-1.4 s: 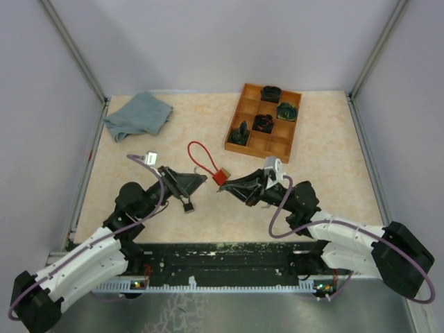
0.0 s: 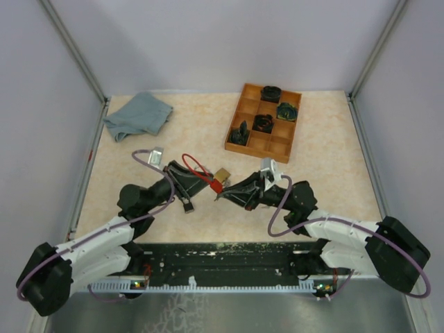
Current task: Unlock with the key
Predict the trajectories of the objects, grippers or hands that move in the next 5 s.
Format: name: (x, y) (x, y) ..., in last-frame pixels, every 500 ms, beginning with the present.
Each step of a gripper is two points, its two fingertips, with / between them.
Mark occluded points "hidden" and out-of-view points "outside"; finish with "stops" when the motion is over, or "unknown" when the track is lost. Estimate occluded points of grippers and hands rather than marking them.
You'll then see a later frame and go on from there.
red cable padlock: (206, 176) (200, 178) (194, 181) (191, 180) (197, 175) (202, 169) (204, 167) (204, 167) (218, 163) (262, 153) (301, 146)
small silver keys: (220, 195) (219, 195) (217, 196) (213, 194) (209, 187) (204, 180) (203, 178) (203, 178) hidden hidden (294, 172)
robot's left gripper: (212, 174)/(212, 176) (207, 179)/(207, 179) (201, 177)/(201, 177) (195, 175)/(195, 175) (195, 156)/(195, 156) (204, 163)/(204, 163) (204, 165)/(204, 165) (204, 166)/(204, 166) (192, 160)/(192, 160) (173, 171)/(191, 166) (162, 176)/(182, 171)
robot's right gripper: (218, 192)/(218, 191) (217, 194)/(217, 193) (215, 194)/(215, 194) (212, 190)/(212, 188) (221, 192)/(225, 180) (216, 184)/(225, 169) (209, 180)/(215, 168) (206, 174)/(208, 171) (212, 186)/(214, 183) (249, 170)/(252, 167) (299, 158)/(303, 159)

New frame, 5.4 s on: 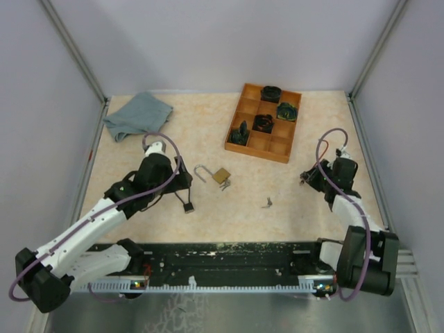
small silver keys: (268, 203) (268, 203) (266, 202) (258, 198) (250, 193) (242, 188) (235, 185) (230, 183) (227, 184) (224, 193) (222, 209)
robot's left gripper: (169, 181)/(190, 177) (179, 182)/(199, 180) (184, 187)/(204, 185) (191, 191)/(209, 189) (198, 194)/(214, 192) (209, 192)/(219, 193) (223, 190)/(230, 195) (227, 186)/(230, 188) (225, 185)/(225, 185) (218, 193)/(218, 193) (218, 207)/(218, 207)
robot's right gripper: (303, 175)/(306, 177) (296, 179)/(308, 184) (269, 198)/(278, 198) (267, 204)/(271, 204) (257, 200)/(258, 200) (242, 184)/(242, 184) (234, 184)/(234, 183) (230, 181)/(231, 181) (231, 184)/(234, 182) (234, 197)/(240, 185) (224, 208)/(224, 196)

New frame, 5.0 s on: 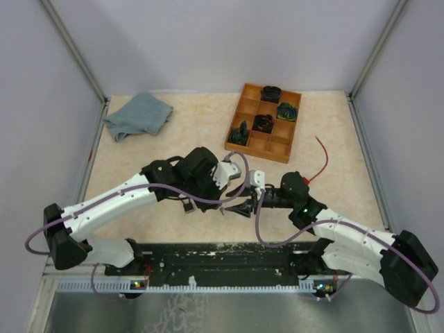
black cable padlock: (185, 199) (185, 199) (185, 199) (185, 199) (185, 199) (185, 199) (185, 199) (185, 199) (185, 199) (188, 195) (193, 188)
small silver keys: (222, 210) (223, 208) hidden hidden hidden (223, 212) (220, 213) (224, 207) (231, 203) stops
robot's left gripper: (218, 207)/(218, 207) (220, 207)/(220, 207) (219, 209)/(219, 209) (218, 211)/(218, 211) (221, 211)/(221, 211) (220, 211)/(220, 211) (219, 212)/(219, 212) (209, 195)/(219, 207) (178, 204)/(196, 204) (181, 205)/(194, 203) (187, 206)/(195, 205)
robot's right gripper: (224, 207)/(225, 195) (220, 213)/(220, 203) (219, 208)/(219, 206) (219, 209)/(219, 206) (220, 212)/(220, 206) (222, 213)/(222, 206) (221, 210)/(221, 209) (224, 207)/(224, 206) (234, 202)/(234, 201) stops

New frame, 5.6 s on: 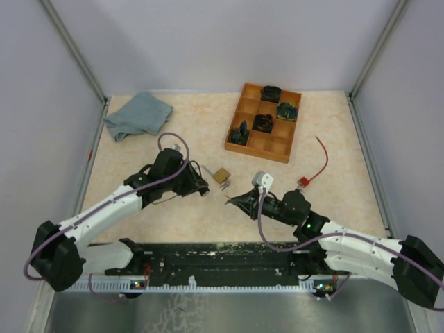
black cable padlock: (199, 180) (202, 174) (205, 169) (205, 169) (205, 168) (205, 167) hidden (194, 205) stops
small silver keys: (228, 200) (223, 198) (219, 195) (217, 192) (217, 192) (218, 192) (229, 193) (237, 194) (236, 196) (229, 197) (221, 198)
robot's left gripper: (200, 188)/(206, 184) (208, 177)/(211, 174) (209, 177)/(212, 175) (209, 176)/(213, 174) (210, 177)/(215, 174) (209, 177)/(215, 174) (194, 191)/(202, 188) (192, 212)/(200, 210) (188, 212)/(204, 206) (203, 192)/(212, 193) (213, 188)/(216, 191)
robot's right gripper: (230, 200)/(231, 199) (222, 197)/(223, 197) (220, 195)/(220, 195) (218, 191)/(218, 190) (218, 190)/(219, 190) (218, 191)/(219, 191) (231, 193)/(231, 192) (240, 193)/(241, 193) (239, 196)/(239, 195) (228, 199)/(228, 199) (222, 196)/(222, 195)

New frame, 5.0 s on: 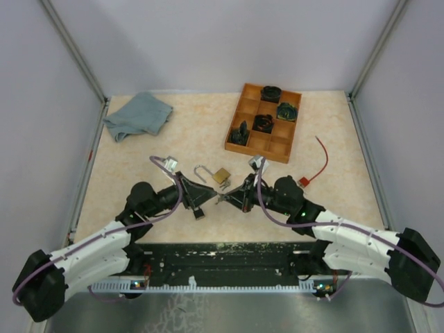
small silver keys: (221, 198) (219, 199) (217, 199) (212, 185) (206, 180) (203, 187) (202, 187) (202, 188) (201, 189) (202, 190) (210, 192)
robot's left gripper: (213, 189)/(216, 191) (217, 191)/(218, 193) (217, 192)/(217, 192) (209, 170)/(209, 170) (201, 179)/(201, 179) (199, 182)/(199, 182) (200, 182)/(200, 182) (200, 183)/(200, 183) (200, 185)/(200, 185) (198, 185)/(198, 185) (191, 185)/(195, 182)
robot's right gripper: (222, 196)/(222, 195) (220, 196)/(220, 195) (218, 197)/(219, 197) (219, 200)/(223, 194) (216, 189)/(222, 179) (202, 191)/(207, 182) (198, 192)/(201, 185) (201, 187)/(202, 185) (198, 193)/(201, 187) (198, 189)/(199, 188) (200, 189)/(201, 189)

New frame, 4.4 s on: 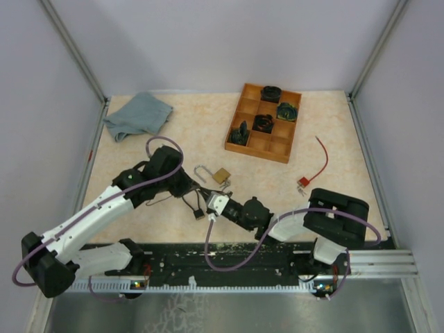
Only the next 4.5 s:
black cable padlock: (194, 205) (194, 205) (194, 205) (195, 205) (195, 205) (196, 192) (198, 179) (201, 175) stops
small silver keys: (201, 189) (209, 192) (218, 194) (225, 196) (230, 198) (225, 202) (217, 204) (212, 200) (212, 198) (213, 197)
robot's left gripper: (198, 185)/(198, 185) (195, 185)/(196, 184) (183, 194)/(194, 188) (187, 214)/(201, 210) (193, 214)/(205, 212) (195, 209)/(202, 207) (201, 186)/(208, 182) (204, 184)/(210, 181) stops
robot's right gripper: (198, 190)/(199, 188) (199, 189)/(200, 188) (216, 188)/(216, 187) (225, 193)/(225, 193) (229, 196)/(230, 196) (229, 201)/(229, 200) (216, 201)/(216, 201) (211, 197)/(211, 197) (211, 193)/(212, 193) (213, 193)/(213, 192)

